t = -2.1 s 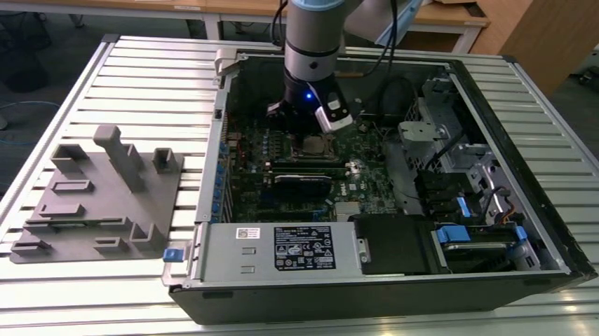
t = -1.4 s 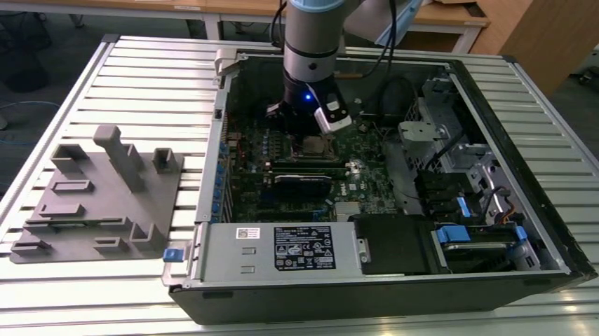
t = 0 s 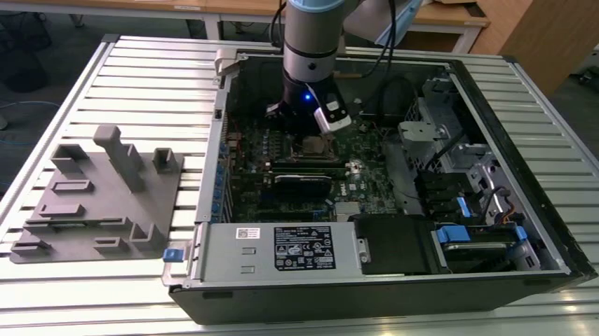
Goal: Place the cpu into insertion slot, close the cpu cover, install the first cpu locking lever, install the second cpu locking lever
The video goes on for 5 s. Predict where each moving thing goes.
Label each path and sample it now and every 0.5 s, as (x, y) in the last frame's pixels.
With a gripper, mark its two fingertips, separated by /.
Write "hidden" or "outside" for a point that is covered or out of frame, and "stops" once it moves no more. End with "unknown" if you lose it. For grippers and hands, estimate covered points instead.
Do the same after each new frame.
gripper: (298, 151)/(298, 151) (299, 148)/(298, 148) (299, 145)/(299, 145) (299, 145)/(299, 145) (302, 145)/(302, 145) (306, 145)/(305, 145) (310, 146)/(310, 146) stops

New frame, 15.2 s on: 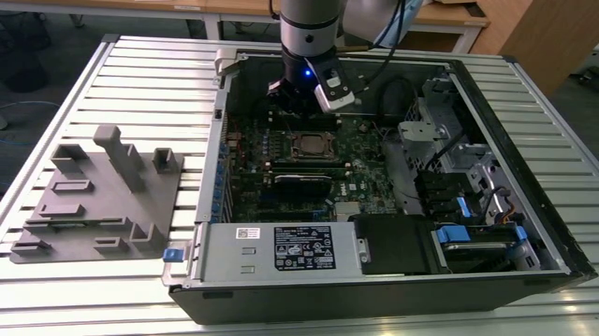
gripper: (305, 131)/(305, 131) (305, 131)/(304, 131) (302, 131)/(301, 131) (296, 131)/(296, 131) (296, 131)/(295, 131) (296, 131)/(295, 131) (296, 128)/(296, 128) (296, 127)/(296, 127) (295, 127)/(295, 127) (291, 127)/(291, 127) (285, 127)/(285, 127)

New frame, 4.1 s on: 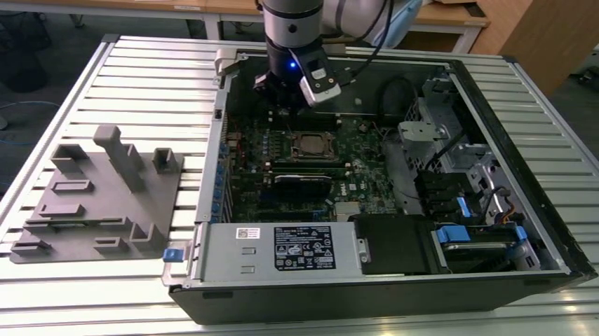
gripper: (295, 127)/(295, 127) (290, 127)/(290, 127) (284, 127)/(284, 127) (284, 127)/(283, 127) (283, 125)/(283, 125) (279, 124)/(278, 124) (276, 122)/(276, 122) stops

